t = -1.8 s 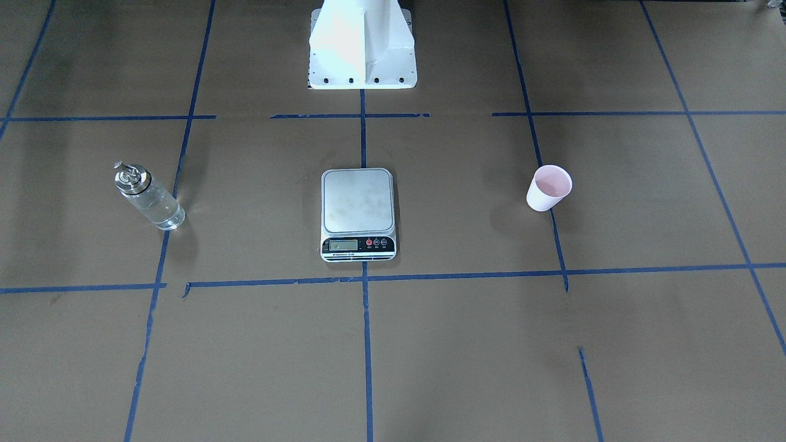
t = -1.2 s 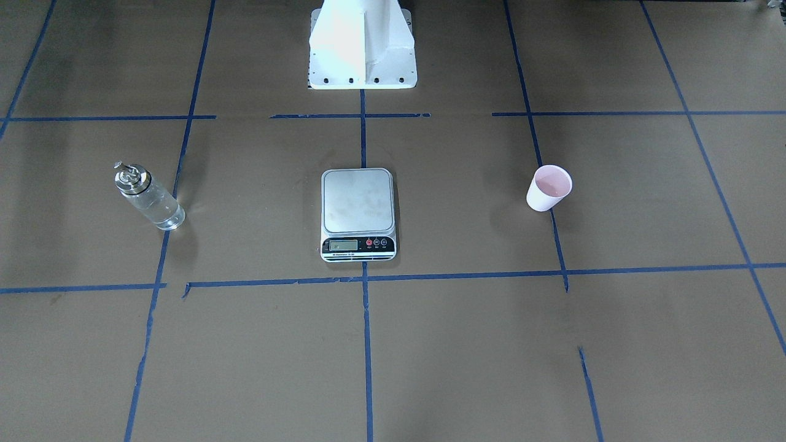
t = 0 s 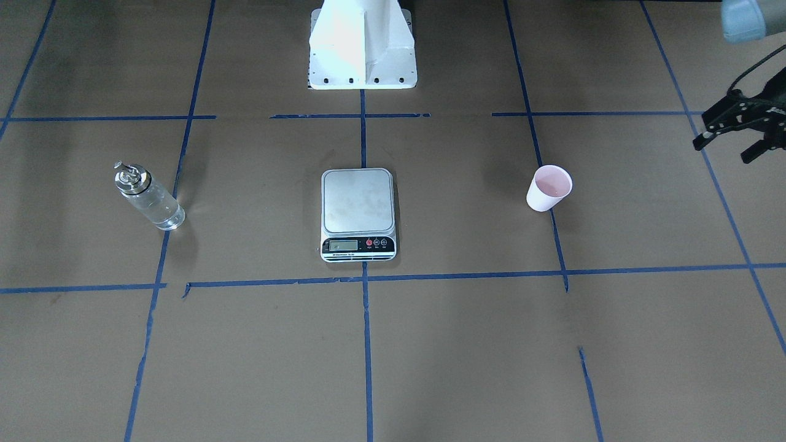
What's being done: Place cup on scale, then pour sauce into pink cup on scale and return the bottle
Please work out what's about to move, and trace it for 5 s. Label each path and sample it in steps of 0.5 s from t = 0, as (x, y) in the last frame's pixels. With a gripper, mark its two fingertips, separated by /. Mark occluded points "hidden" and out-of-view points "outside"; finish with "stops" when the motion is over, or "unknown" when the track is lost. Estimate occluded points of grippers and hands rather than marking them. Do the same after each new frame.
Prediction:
pink cup: (549, 188) (549, 188) (549, 188) (549, 188) (543, 184) (536, 180) (498, 180) (432, 185) (365, 189) (353, 191) (355, 192)
robot's left gripper: (741, 155)/(696, 142) (641, 158)/(599, 152) (609, 175)/(570, 170) (600, 182)/(561, 178) (588, 184)/(556, 180) (561, 182)/(559, 182) (514, 164)/(512, 164) (407, 163)/(406, 163) (371, 181)/(370, 181) (373, 183)/(371, 183) (379, 178)/(358, 177)

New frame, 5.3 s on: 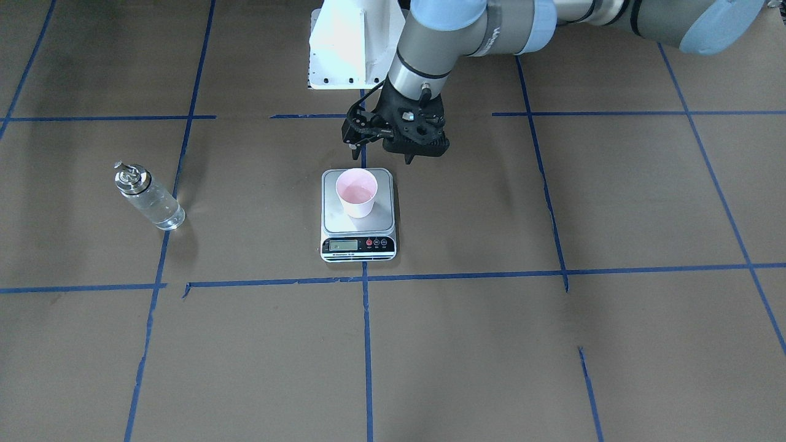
robot's left gripper: (403, 158)/(358, 153) (448, 143)/(399, 136) (475, 146)/(426, 139) (492, 151)/(444, 145) (605, 169)/(553, 162) (740, 188)/(679, 177) outside/(772, 184) outside/(779, 184) outside/(781, 183) stops
robot's right gripper: outside outside (95, 140)/(50, 154) (156, 132)/(111, 144) (167, 149)/(121, 157) (161, 163)/(113, 168) (154, 173)/(107, 177) (167, 177)/(120, 181) (167, 183)/(120, 186) (175, 185)/(127, 188) (177, 190)/(130, 194)

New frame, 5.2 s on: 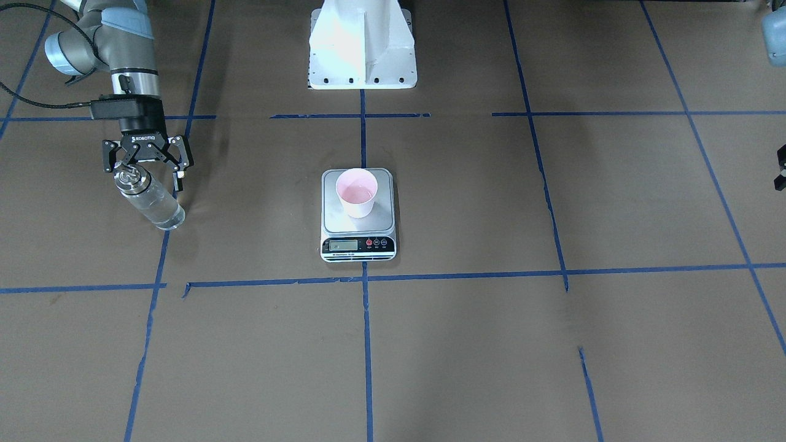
clear glass bottle with metal spout: (150, 198) (150, 198) (150, 198) (150, 198) (148, 198) (160, 202) (174, 206) (190, 206) (218, 189) (246, 172) (256, 174)
robot's left gripper: outside/(783, 179) outside/(783, 179) outside/(783, 178) outside/(784, 176) outside outside outside stops
robot's right gripper: (178, 191)/(131, 195) (176, 194)/(129, 198) (183, 195)/(136, 200) (181, 199)/(135, 205) (178, 204)/(137, 210) (174, 212)/(140, 217) (193, 222)/(157, 226) (208, 218)/(170, 217) (233, 199)/(197, 194) (248, 184)/(218, 176) (259, 173)/(232, 164)

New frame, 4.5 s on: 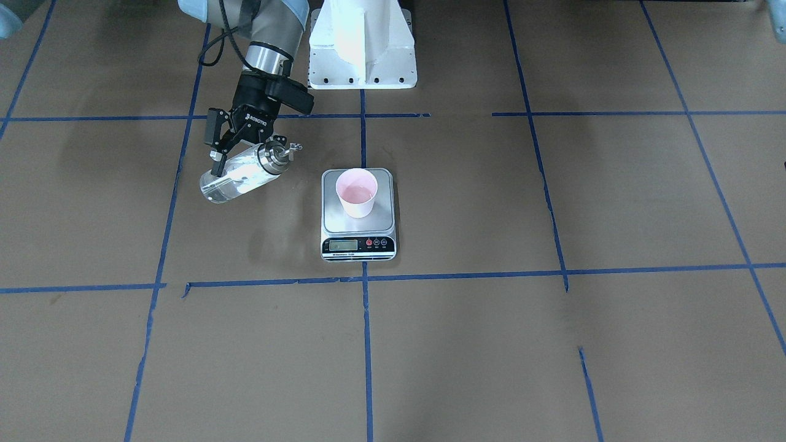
clear glass bottle with metal spout: (247, 172) (256, 174) (265, 175) (271, 178) (271, 180) (270, 183) (269, 184) (267, 184) (267, 183) (271, 179) (280, 170)
robot's right gripper: (249, 184)/(218, 175) (259, 173)/(232, 163) (260, 175)/(236, 164) (268, 187)/(249, 176) (266, 190)/(250, 178) (261, 191)/(249, 178) (254, 192)/(247, 180) (251, 191)/(248, 179) (249, 191)/(247, 179) (250, 186)/(247, 173) (256, 176)/(243, 161)

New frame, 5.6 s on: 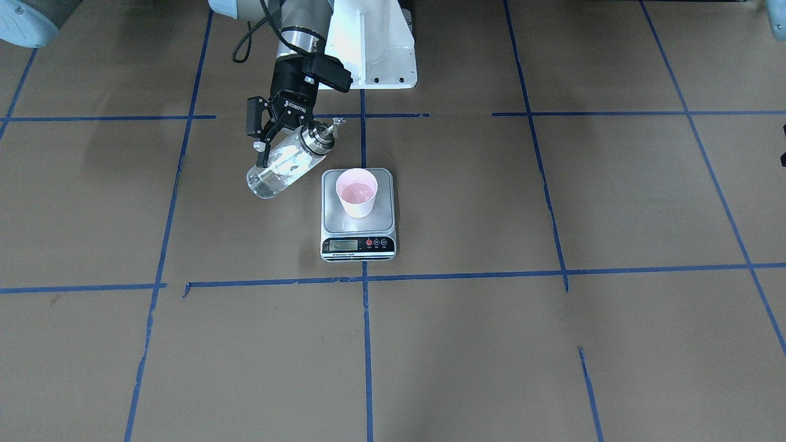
clear glass bottle with metal spout: (291, 160) (289, 151) (249, 157) (206, 166) (180, 175) (176, 185) (173, 196) (170, 202) (168, 202) stops
robot's right gripper: (294, 173)/(264, 165) (310, 165)/(273, 162) (259, 171)/(223, 170) (211, 183)/(176, 180) (206, 189)/(172, 185) (198, 200)/(165, 195) (196, 210)/(164, 206) (194, 213)/(162, 209) (192, 214)/(160, 209) stops

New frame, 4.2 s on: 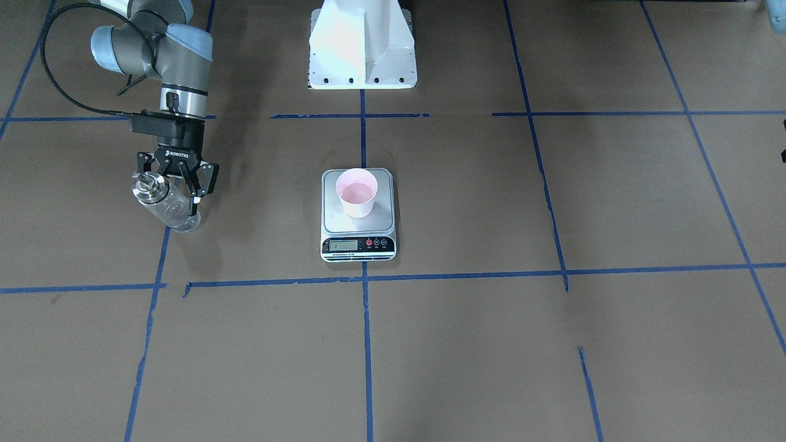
robot's right gripper: (191, 214)/(159, 210) (188, 215)/(156, 210) (187, 215)/(155, 210) (187, 215)/(155, 210) (194, 212)/(148, 204) (188, 206)/(143, 199) (190, 188)/(145, 183) (184, 172)/(139, 168) (151, 168)/(105, 163) (102, 190)/(53, 187) (35, 207)/outside

